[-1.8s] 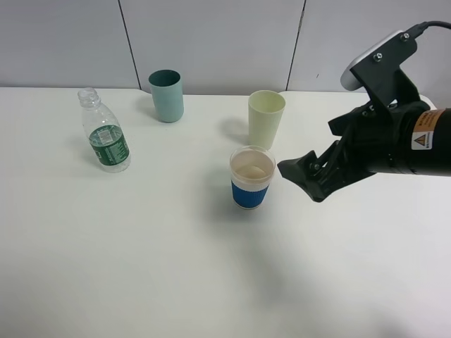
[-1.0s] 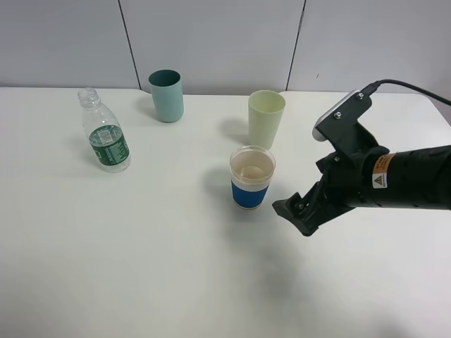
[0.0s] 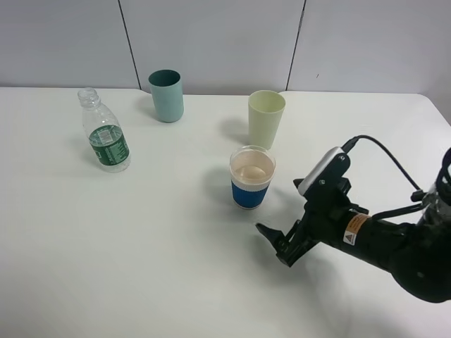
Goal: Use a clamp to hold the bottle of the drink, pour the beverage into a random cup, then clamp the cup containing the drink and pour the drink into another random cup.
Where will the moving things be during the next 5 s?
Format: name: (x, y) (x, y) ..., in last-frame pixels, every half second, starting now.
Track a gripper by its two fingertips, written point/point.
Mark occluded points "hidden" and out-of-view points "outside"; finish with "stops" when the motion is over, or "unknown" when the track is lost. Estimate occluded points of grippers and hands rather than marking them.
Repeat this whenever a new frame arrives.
clear cup with blue and white sleeve: (252, 177) (252, 177) (252, 177) (252, 177) (251, 177) (252, 176) (254, 157) (273, 120) (285, 80) (318, 57) (332, 54)
black robot gripper: (256, 225)/(294, 182) (249, 223)/(287, 180) (237, 202)/(272, 161) (230, 199)/(264, 157) (233, 196)/(261, 163) (238, 191)/(261, 166) (238, 172)/(265, 148) (251, 134)/(283, 113) (262, 93)/(293, 78) (298, 69)/(327, 58) (312, 68)/(340, 53)

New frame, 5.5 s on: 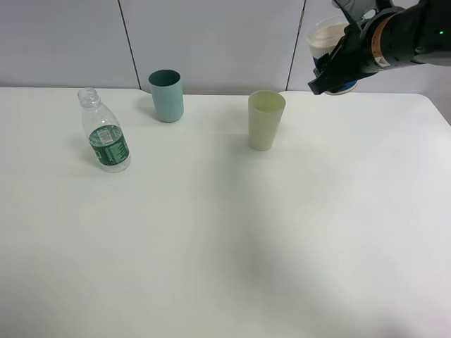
clear cup with blue and white sleeve: (334, 56) (312, 57) (310, 54) (310, 49) (311, 49) (313, 47) (314, 45) (316, 44) (316, 42) stops
black robot gripper: (314, 72)/(341, 51) (294, 70)/(321, 49) (294, 70)/(319, 45) (297, 70)/(318, 36) (299, 75)/(316, 32) (305, 75)/(317, 28) (308, 74)/(317, 26) (311, 73)/(318, 24) (313, 71)/(317, 22) (314, 69)/(317, 19) (316, 68)/(316, 18)

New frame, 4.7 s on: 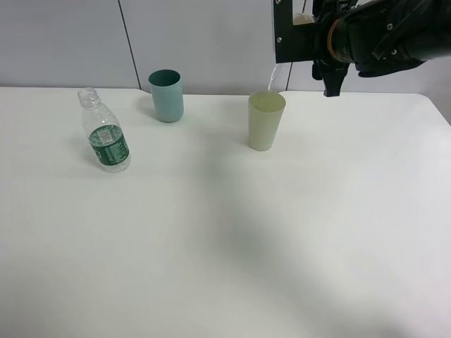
clear cup with blue and white sleeve: (316, 39) (317, 39) (317, 39) (315, 42) (314, 42) (314, 42) (312, 38) (269, 31) (221, 31) (171, 33) (123, 53)
black robot gripper: (314, 68)/(316, 18) (317, 68)/(315, 18) (319, 68)/(312, 18) (320, 69)/(308, 20) (320, 70)/(307, 20) (324, 68)/(305, 21) (309, 67)/(311, 18) (257, 56)/(279, 23) (202, 49)/(238, 29) (146, 44)/(191, 36) (102, 79)/(147, 59)

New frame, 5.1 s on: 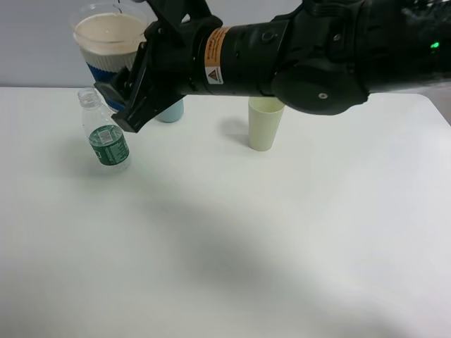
clear cup with blue and white sleeve: (115, 57) (106, 111) (128, 142) (175, 158) (201, 158) (204, 164) (207, 169) stops
black robot gripper: (95, 86)/(140, 63) (89, 135)/(127, 108) (111, 163)/(146, 136) (159, 176)/(190, 150) (181, 175)/(216, 151) (182, 182)/(220, 153) (182, 189)/(223, 156) (208, 159)/(252, 128) (238, 123)/(285, 95) (282, 93)/(329, 69) (345, 73)/(388, 53)

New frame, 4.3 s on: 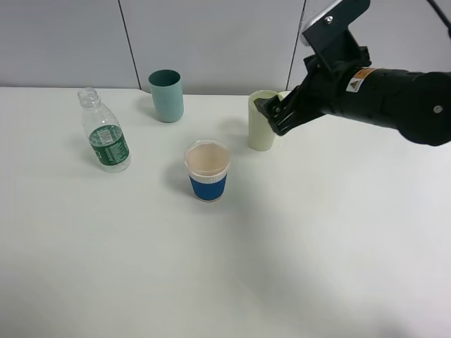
black robot gripper: (255, 102)/(303, 76) (317, 82)/(362, 60) (380, 62)/(420, 44) outside outside outside outside outside outside outside outside

